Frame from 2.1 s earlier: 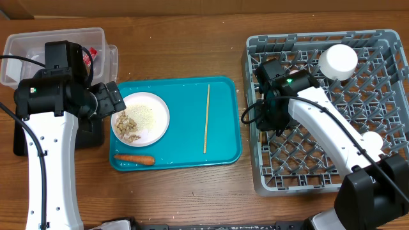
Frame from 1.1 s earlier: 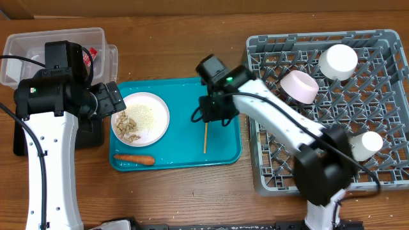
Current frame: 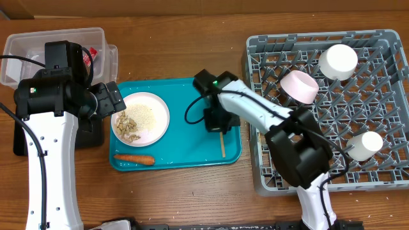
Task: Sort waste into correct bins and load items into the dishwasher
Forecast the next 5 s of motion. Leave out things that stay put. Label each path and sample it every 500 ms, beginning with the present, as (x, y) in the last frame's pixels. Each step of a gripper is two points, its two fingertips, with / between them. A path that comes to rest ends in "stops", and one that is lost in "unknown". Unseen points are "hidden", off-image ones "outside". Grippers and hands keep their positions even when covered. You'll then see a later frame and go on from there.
wooden chopstick: (220, 123) (238, 120) (256, 118) (267, 116) stops
pale pink plate: (140, 119) (140, 119) (140, 119) (140, 119) (140, 119) (140, 119) (140, 119) (141, 121) (137, 119) (132, 113) (122, 110)
rice and peanut scraps: (135, 123) (135, 123) (135, 123) (135, 123) (135, 123) (135, 123) (135, 123) (136, 125) (132, 123) hidden (116, 114)
robot's left gripper: (83, 119)/(118, 103) (84, 119)/(119, 103) (85, 119)/(120, 103) (87, 118)/(122, 102) (132, 106)/(164, 99) (161, 115)/(187, 114) (167, 123)/(182, 123) (169, 124)/(170, 124) (165, 121)/(165, 121) (161, 115)/(161, 115) (153, 111)/(153, 111)
robot's right gripper: (222, 130)/(222, 130) (265, 102)/(265, 102) (268, 119)/(270, 118) (273, 108)/(289, 108) (320, 106)/(339, 115) stops

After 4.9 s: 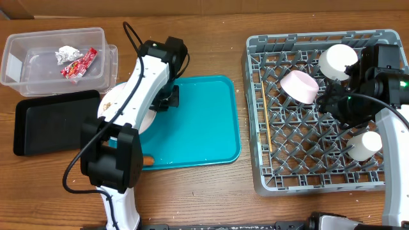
pale pink plate: (127, 109) (102, 112) (82, 116) (77, 113) (59, 104) (58, 99) (77, 97) (166, 93) (197, 115) (195, 118) (195, 118)
rice and peanut scraps: (121, 113) (97, 117) (77, 125) (72, 128) stops
robot's left gripper: (156, 111)/(156, 111) (131, 107)/(131, 106) (109, 102)/(109, 102) (87, 99)/(87, 99) (53, 91)/(53, 91) (51, 88)/(51, 88) (73, 85)/(73, 85) (180, 92)/(180, 92) (216, 115)/(223, 116) (182, 105)/(202, 107) (96, 113)/(132, 97)
robot's right gripper: (318, 107)/(337, 115) (318, 107)/(337, 116) (318, 107)/(337, 116) (318, 108)/(337, 116) (318, 108)/(337, 116) (318, 107)/(337, 116) (318, 107)/(337, 116) (318, 107)/(337, 116) (317, 108)/(337, 116) (316, 104)/(335, 112) (251, 96)/(275, 95)

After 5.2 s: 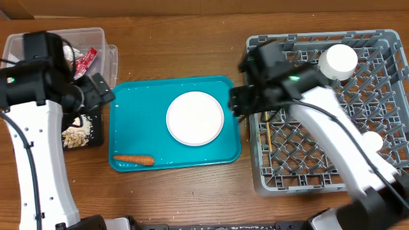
pale pink plate: (195, 118) (195, 118) (193, 129) (235, 100) (278, 70) (290, 66) (283, 78) (282, 79) (283, 77) (271, 80) (263, 82)
robot's left gripper: (76, 120)/(109, 98) (75, 120)/(107, 98) (77, 123)/(109, 101) (77, 121)/(109, 99) (77, 121)/(109, 99) (77, 121)/(109, 99) (77, 121)/(109, 99) (77, 121)/(109, 99) (77, 121)/(109, 99) (77, 122)/(109, 100) (90, 139)/(121, 118)
robot's right gripper: (230, 107)/(253, 103) (218, 126)/(235, 125) (222, 127)/(222, 127) (268, 67)/(268, 67) (325, 74)/(325, 74) (311, 88)/(311, 88) (265, 97)/(291, 100) (302, 76)/(312, 81) (318, 78)/(318, 78) (287, 88)/(288, 88) (305, 87)/(312, 89)

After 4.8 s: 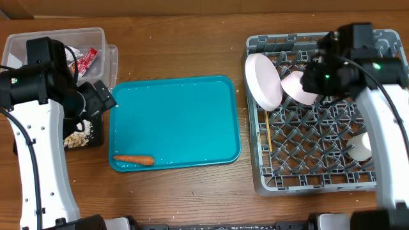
orange carrot: (135, 159) (135, 159) (135, 159) (135, 159) (135, 159) (135, 159) (135, 157) (134, 147) (107, 121) (84, 122) (81, 130)
robot's left gripper: (79, 128)/(112, 106) (116, 151)/(143, 131) (132, 166)/(155, 144) (128, 171)/(148, 148) (127, 167)/(140, 151) (128, 164)/(139, 151) (128, 165)/(140, 151) (131, 152)/(135, 149) (104, 119)/(107, 116) (65, 126)/(68, 121) (71, 136)/(78, 126)
robot's right gripper: (302, 82)/(307, 83) (301, 88)/(317, 91) (301, 89)/(317, 92) stops

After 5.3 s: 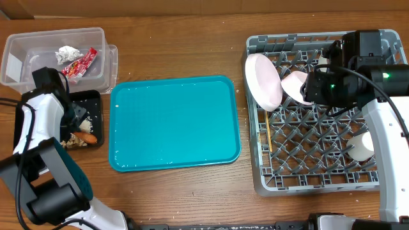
robot's left gripper: (68, 136)/(78, 122) (99, 117)/(127, 103) (112, 141)/(146, 134) (95, 146)/(135, 144) (98, 166)/(137, 164) (99, 170)/(138, 167) stops
robot's right gripper: (302, 91)/(318, 95) (280, 81)/(304, 83) (285, 100)/(318, 103) (299, 130)/(335, 128) (298, 146)/(333, 145) (299, 145)/(335, 145) (295, 136)/(331, 129) (284, 132)/(317, 124) stops

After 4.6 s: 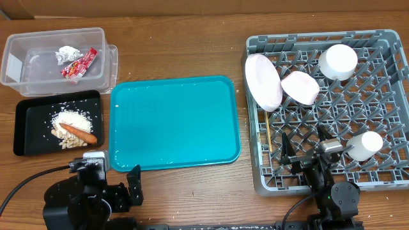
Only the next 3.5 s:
robot's left gripper: (100, 170)/(139, 168) (100, 170)/(138, 168) (94, 151)/(132, 147) (104, 137)/(136, 132) (116, 133)/(150, 137) stops

